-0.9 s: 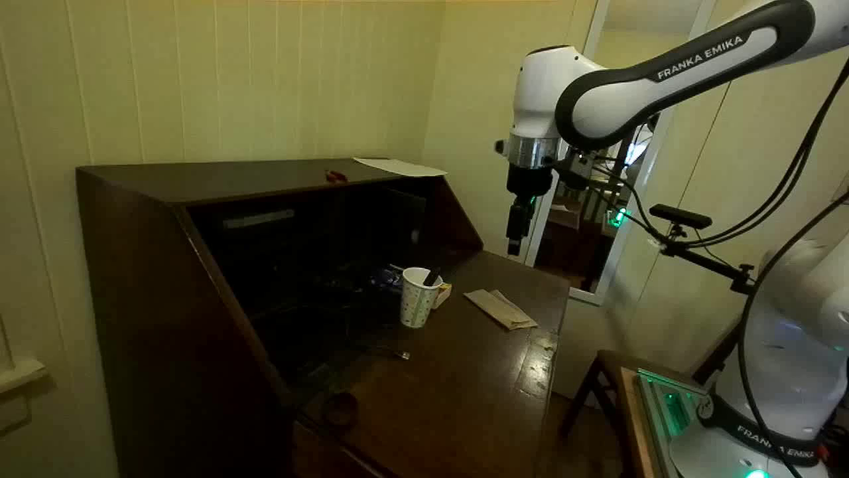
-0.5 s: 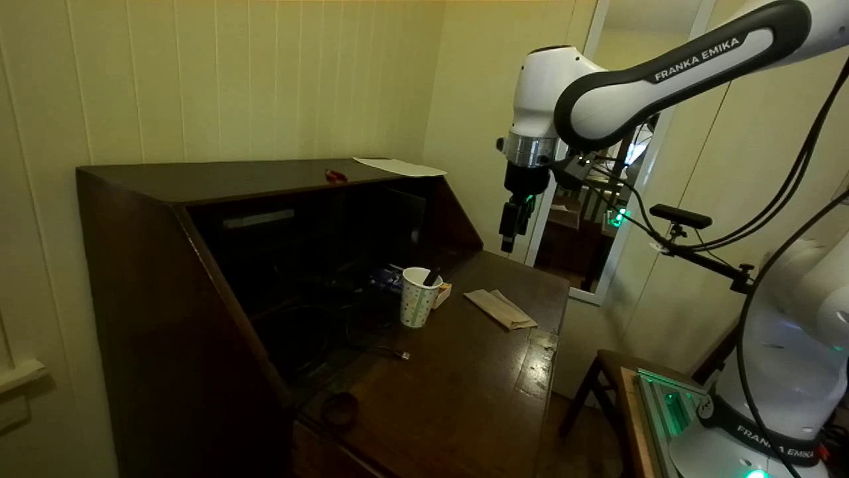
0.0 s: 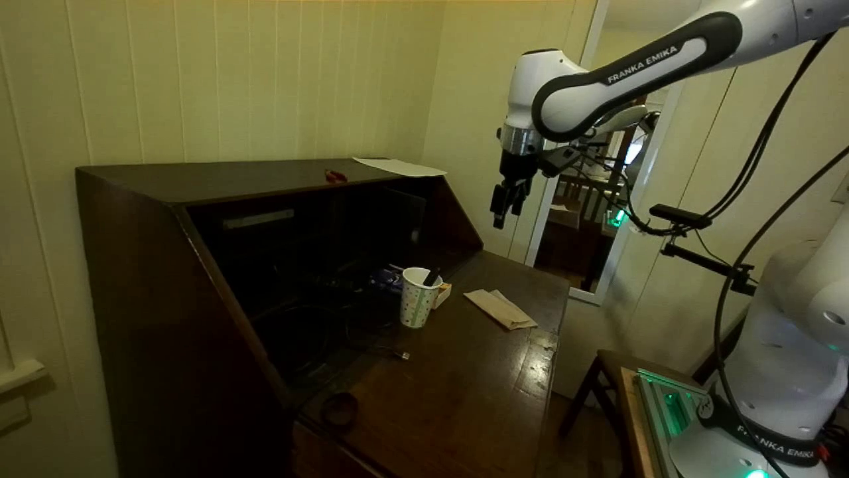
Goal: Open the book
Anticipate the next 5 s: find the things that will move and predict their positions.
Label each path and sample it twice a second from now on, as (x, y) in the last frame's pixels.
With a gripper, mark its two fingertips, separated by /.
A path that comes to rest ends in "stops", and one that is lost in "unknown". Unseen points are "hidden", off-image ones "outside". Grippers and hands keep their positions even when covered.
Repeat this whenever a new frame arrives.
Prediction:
paperback book: (417, 285) (417, 285) (417, 285) (417, 285) (417, 285) (417, 285) (417, 285) (421, 291) (431, 299) stops
gripper: (515, 213)/(499, 225) (488, 214)/(466, 222) (482, 214)/(459, 222) (439, 236)/(418, 247) (427, 243)/(406, 255) (424, 265)/(404, 280) (415, 275)/(395, 291) (417, 279)/(398, 296) (434, 290)/(415, 309) (440, 295)/(413, 311) (440, 289)/(410, 300)

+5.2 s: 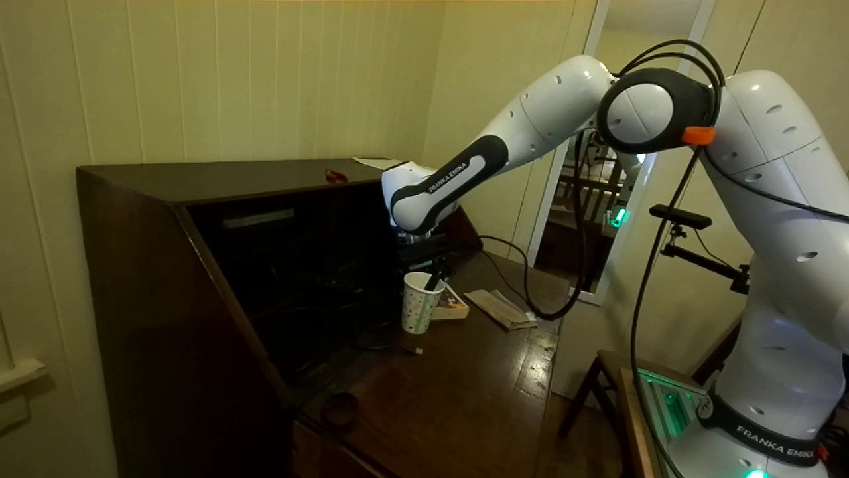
patterned paper cup: (421, 301) (421, 301) (421, 301) (420, 302) (417, 305) (414, 308) (410, 309) stops
gripper: (443, 290)/(413, 301) (450, 293)/(418, 301) (458, 291)/(426, 297) (455, 288)/(423, 296) (449, 289)/(417, 296) (445, 288)/(413, 293) (431, 292)/(413, 293) (408, 285)/(408, 285) (402, 278)/(402, 278) (404, 262)/(404, 262) (400, 244)/(393, 250)

